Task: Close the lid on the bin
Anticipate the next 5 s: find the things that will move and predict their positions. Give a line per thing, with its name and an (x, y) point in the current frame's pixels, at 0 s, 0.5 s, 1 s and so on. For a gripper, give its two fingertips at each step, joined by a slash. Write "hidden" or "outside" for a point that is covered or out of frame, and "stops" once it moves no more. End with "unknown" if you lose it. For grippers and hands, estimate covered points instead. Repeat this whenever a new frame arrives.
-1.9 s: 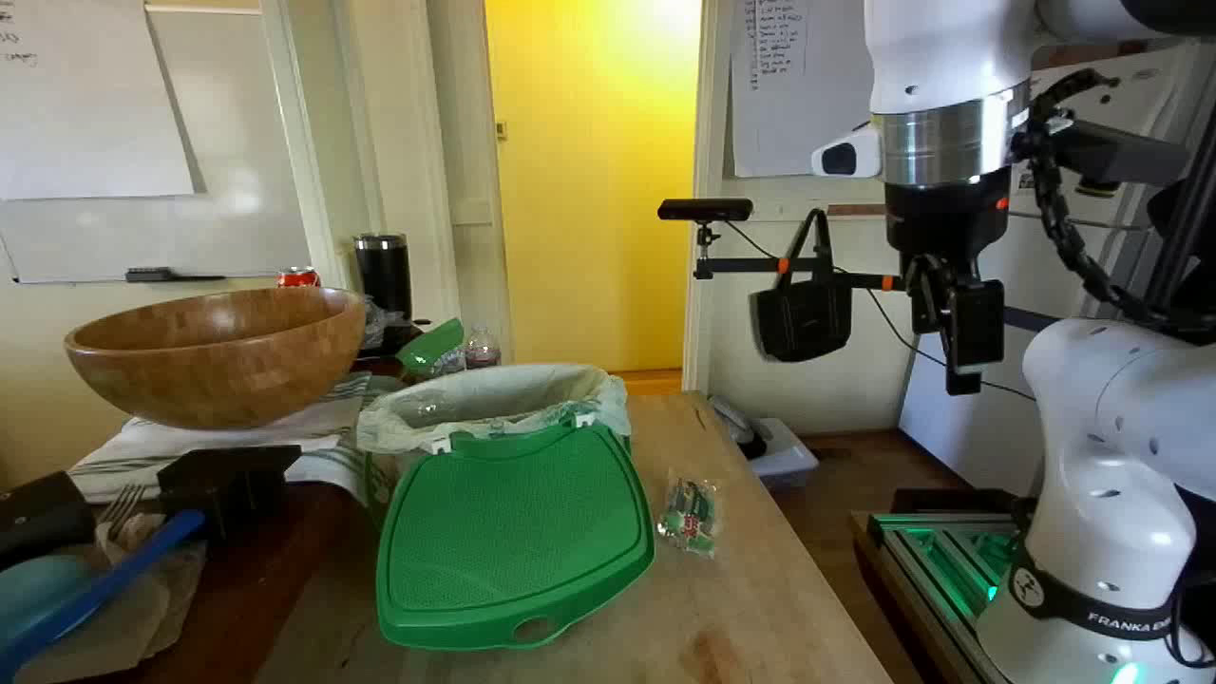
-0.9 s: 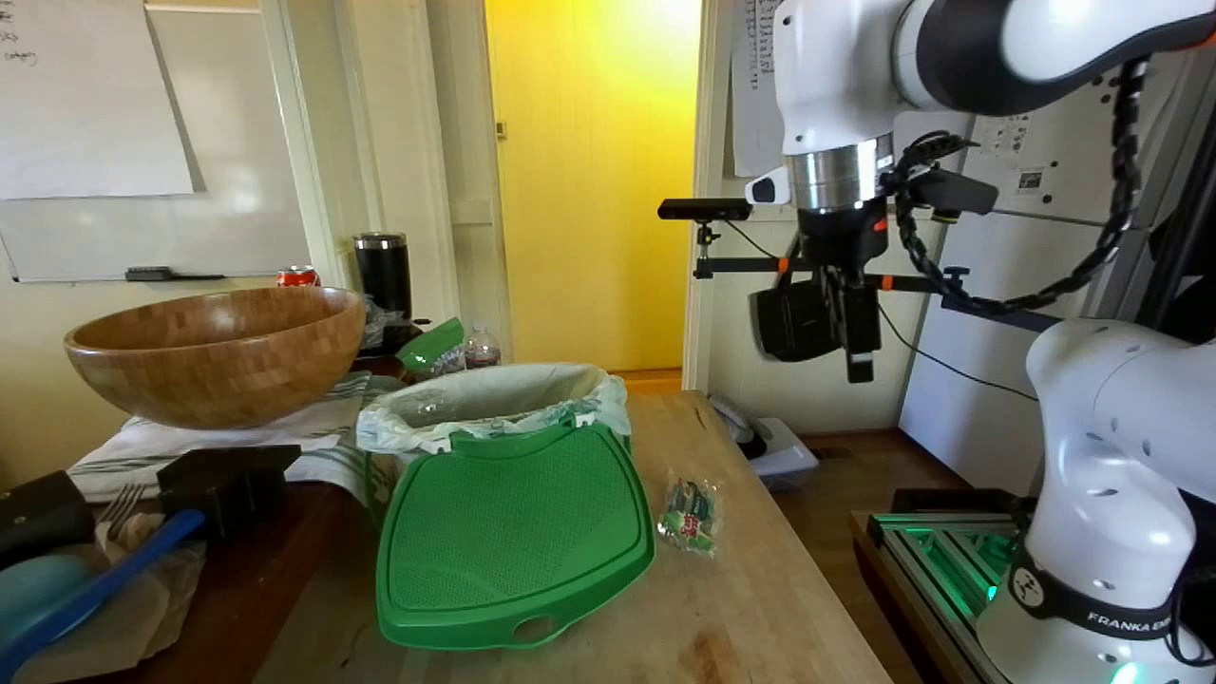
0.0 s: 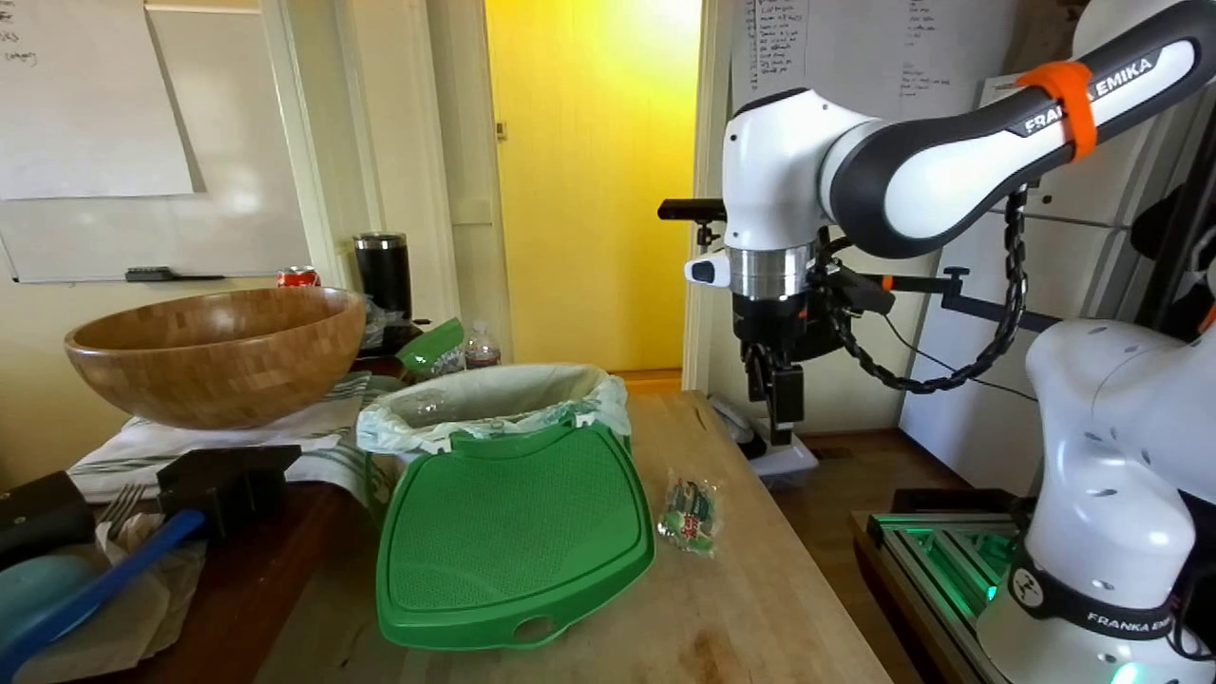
gripper: (756, 401)/(778, 442) (756, 401)/(778, 442) (734, 401)/(759, 440) (704, 435)/(742, 469) (696, 440)/(738, 472) (684, 437)/(726, 469) (670, 460)/(713, 493) (649, 490)/(691, 526) (643, 516)/(687, 554) (627, 512)/(664, 555) (620, 517)/(645, 556)

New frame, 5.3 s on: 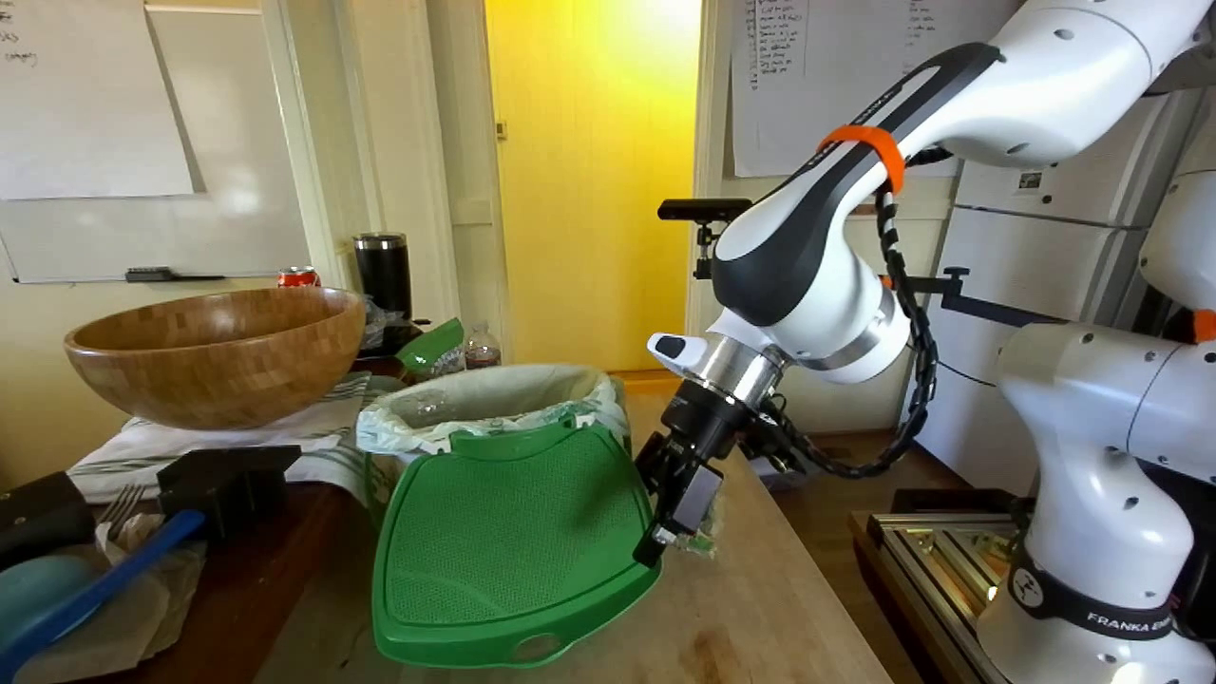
green bin lid: (511, 543) (500, 555) (491, 562) (483, 567) (483, 560) (483, 554) (492, 541) (509, 521) (518, 509) (517, 509) (511, 519)
gripper: (620, 528)/(643, 564) (629, 574)/(654, 611) (607, 569)/(631, 599) (588, 569)/(602, 582) (574, 568)/(579, 564) (570, 523)/(572, 516) (578, 479)/(581, 474) (593, 444)/(594, 443) (609, 470)/(607, 474) (612, 498)/(611, 505) (616, 524)/(620, 529)

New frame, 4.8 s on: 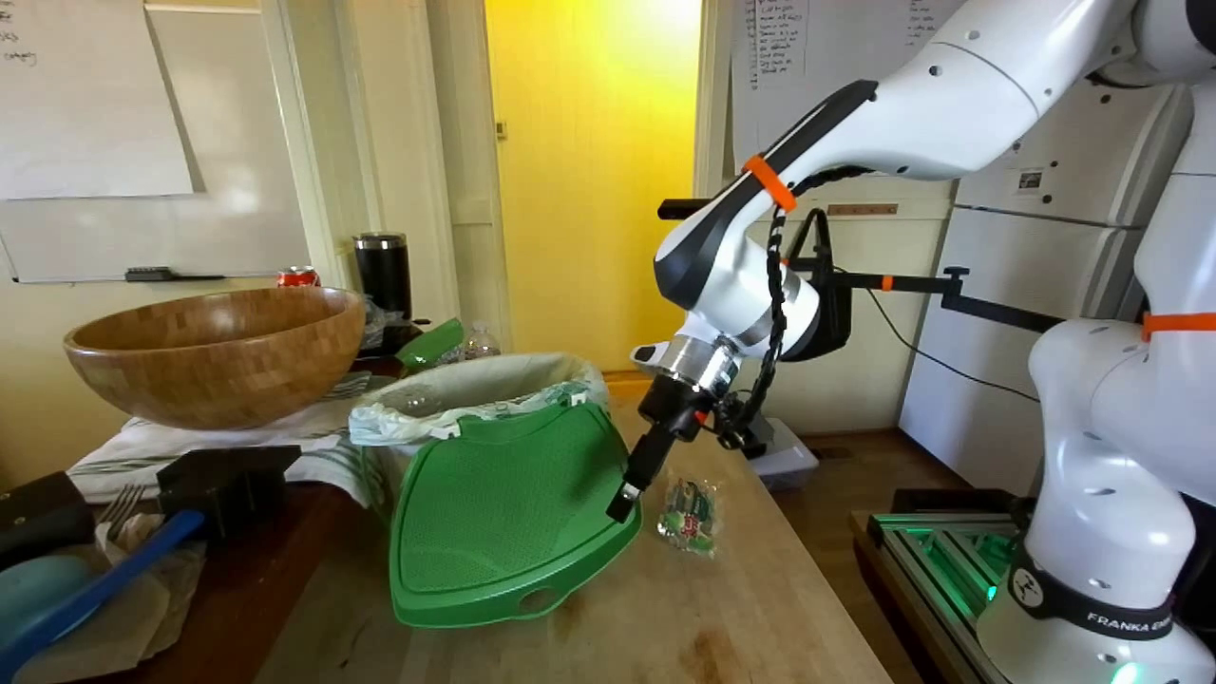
green bin lid: (511, 513) (508, 526) (501, 540) (494, 551) (485, 548) (478, 526) (487, 487) (513, 484) (559, 533) (609, 524) (649, 507)
white bin with liner and green handle: (488, 456) (487, 460) (486, 463) (486, 465) (487, 463) (490, 459) (497, 457) (502, 455) (502, 457) (512, 458) (520, 460)
gripper: (615, 516)/(617, 522) (615, 533)/(623, 533) (603, 538)/(614, 527) (593, 547)/(598, 543) (591, 548)/(591, 547) (592, 529)/(591, 526) (611, 482)/(610, 478) (624, 472)/(622, 467) (687, 513)/(685, 508) (726, 496)/(724, 491) (748, 445)/(746, 440)

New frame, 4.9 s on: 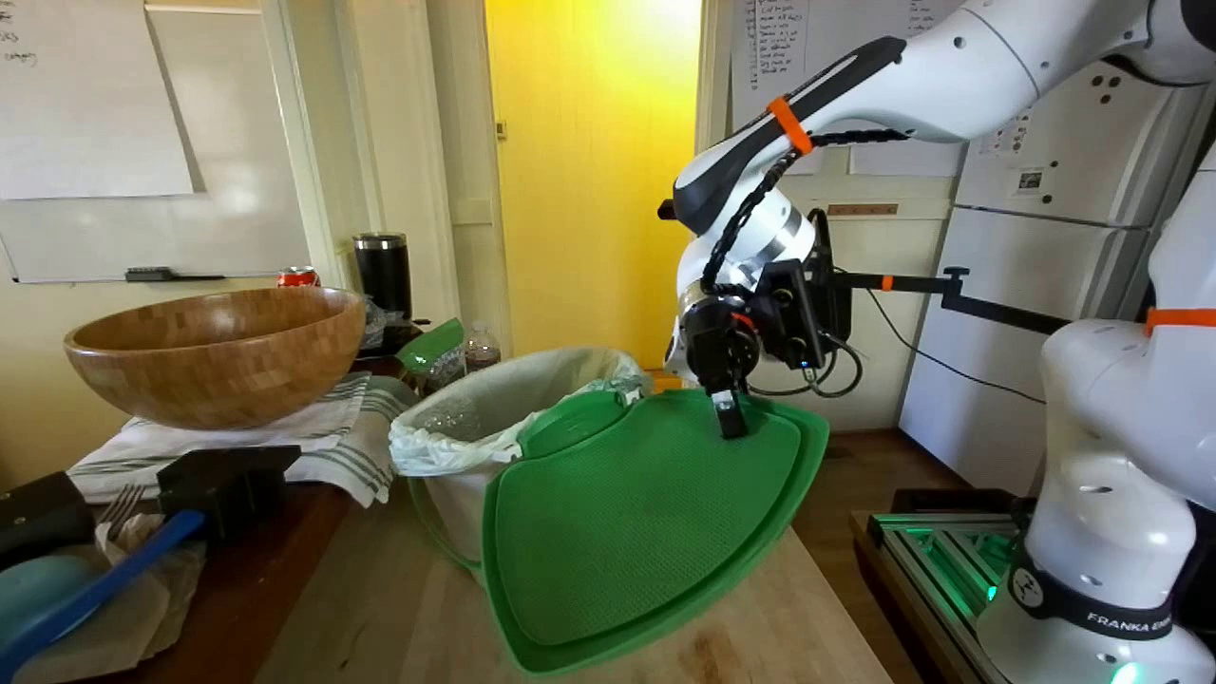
green bin lid: (646, 517) (656, 479) (661, 440) (633, 393) (633, 380) (652, 419) (636, 393) (617, 362) (602, 340) (609, 359) (574, 342)
white bin with liner and green handle: (519, 460) (524, 459) (527, 457) (519, 454) (519, 452) (508, 475) (506, 479) (506, 480) (507, 486) (501, 491) (495, 492)
gripper: (743, 460)/(741, 455) (751, 421)/(748, 416) (754, 389)/(750, 384) (718, 365)/(714, 360) (717, 352)/(713, 347) (738, 369)/(732, 364) (720, 355)/(715, 350) (710, 333)/(705, 328) (717, 336)/(689, 305) (724, 347)/(664, 275) (702, 333)/(645, 255)

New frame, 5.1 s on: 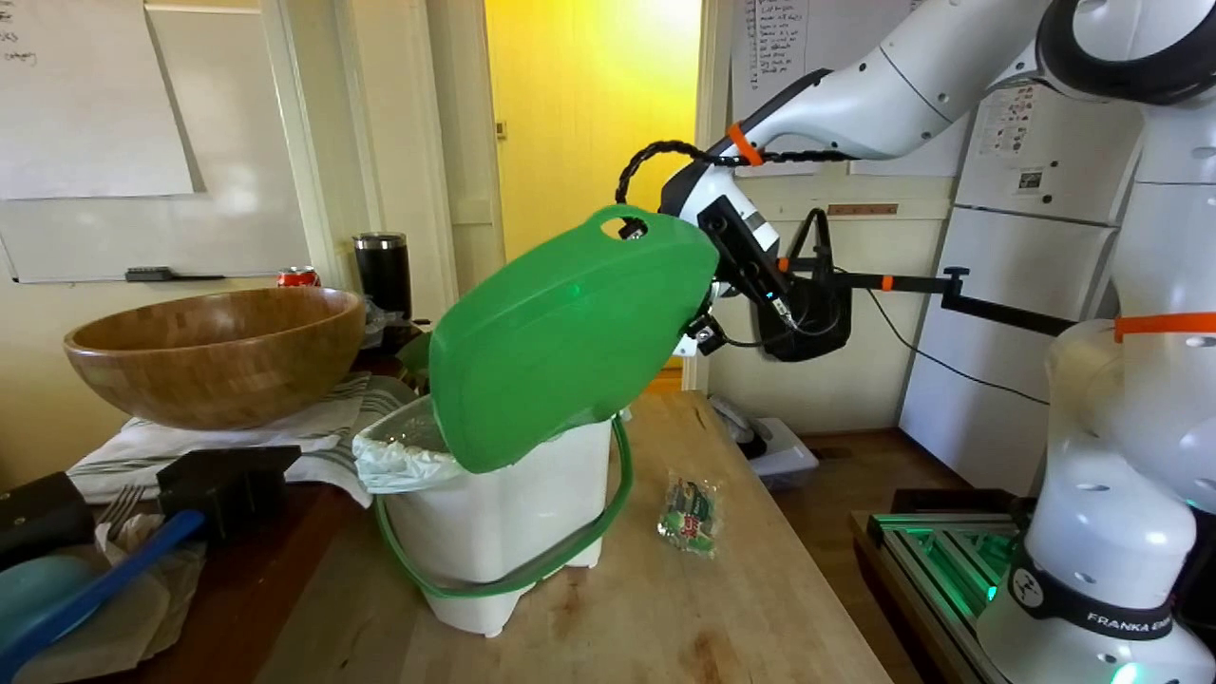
green bin lid: (568, 338) (524, 322) (511, 317) (511, 314) (510, 313) (509, 312) (507, 311) stops
white bin with liner and green handle: (494, 492) (492, 492) (479, 488) (473, 487) (469, 485) (464, 483) (463, 483) (462, 483) (460, 479) (458, 473) (451, 472)
gripper: (698, 330)/(642, 252) (663, 323)/(617, 243) (637, 318)/(598, 238) (634, 302)/(598, 221) (623, 299)/(588, 216) (620, 287)/(587, 204) (624, 291)/(582, 216) (608, 289)/(565, 218) (601, 263)/(562, 191) (591, 250)/(556, 180) (572, 248)/(539, 180)

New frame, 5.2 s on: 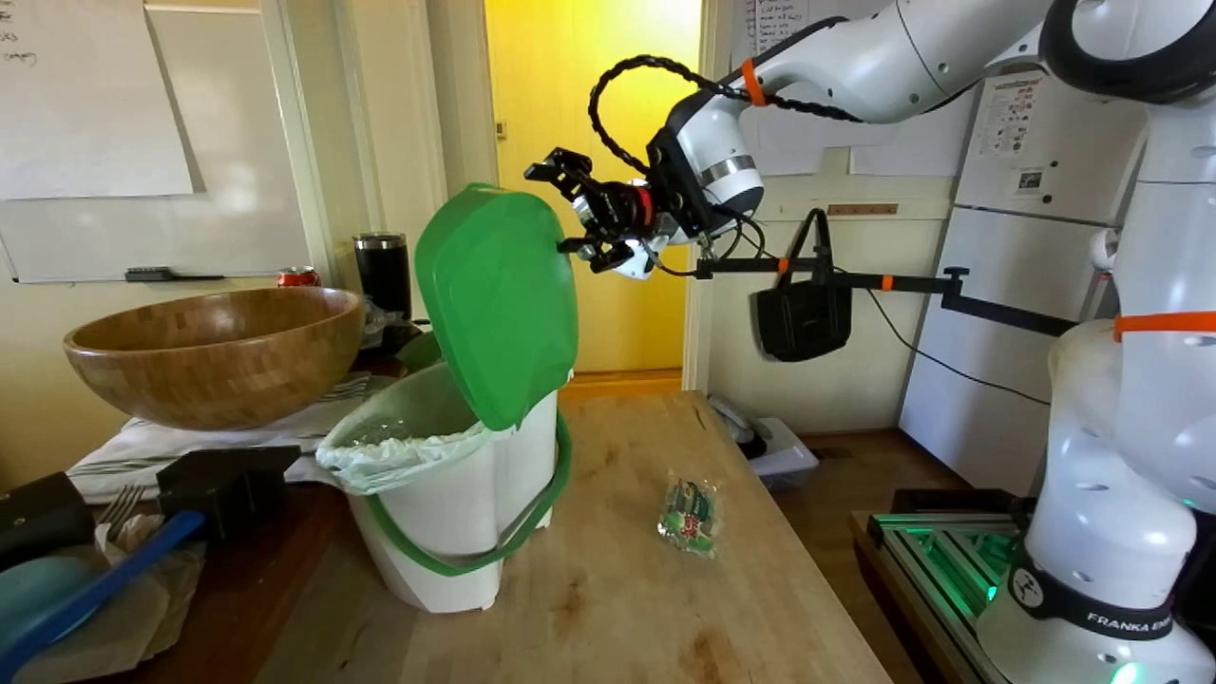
green bin lid: (500, 304) (498, 300) (492, 303) (490, 307) (489, 310) (487, 316) (473, 347) (459, 379) (447, 407) stops
gripper: (562, 248)/(530, 179) (543, 257)/(510, 184) (545, 266)/(509, 186) (545, 262)/(518, 176) (550, 274)/(528, 200) (534, 229)/(527, 201) (523, 259)/(523, 258) (523, 283)/(522, 280) (565, 329)/(540, 295) (627, 333)/(586, 311) (653, 307)/(634, 312)

